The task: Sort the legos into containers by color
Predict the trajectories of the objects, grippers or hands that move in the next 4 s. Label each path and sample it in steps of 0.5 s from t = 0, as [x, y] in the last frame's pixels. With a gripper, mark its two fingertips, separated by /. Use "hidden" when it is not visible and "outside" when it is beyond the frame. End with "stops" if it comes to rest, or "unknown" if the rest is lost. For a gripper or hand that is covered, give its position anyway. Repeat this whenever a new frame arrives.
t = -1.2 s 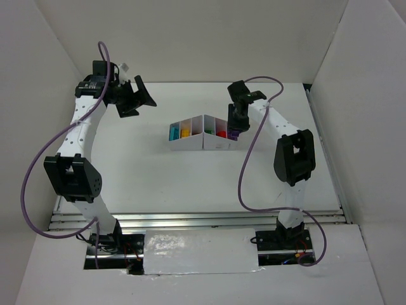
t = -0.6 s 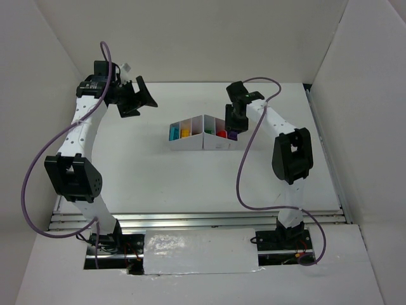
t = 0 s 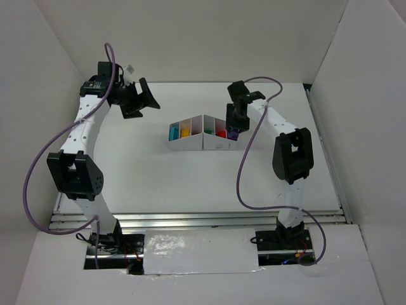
robot's left gripper: [142, 115]/[159, 107] [143, 116]/[160, 108] [145, 116]/[161, 108] [147, 117]/[163, 109] [147, 116]/[163, 109] [147, 117]/[163, 109] [142, 114]/[160, 107] [102, 124]/[124, 115] [78, 167]/[103, 156]
robot's right gripper: [229, 132]/[239, 132] [227, 129]/[237, 130] [229, 129]/[236, 130] [232, 129]/[239, 129] [232, 130]/[239, 130] [228, 130]/[241, 130] [222, 120]/[242, 121] [255, 97]/[280, 103] [285, 159]/[309, 165]

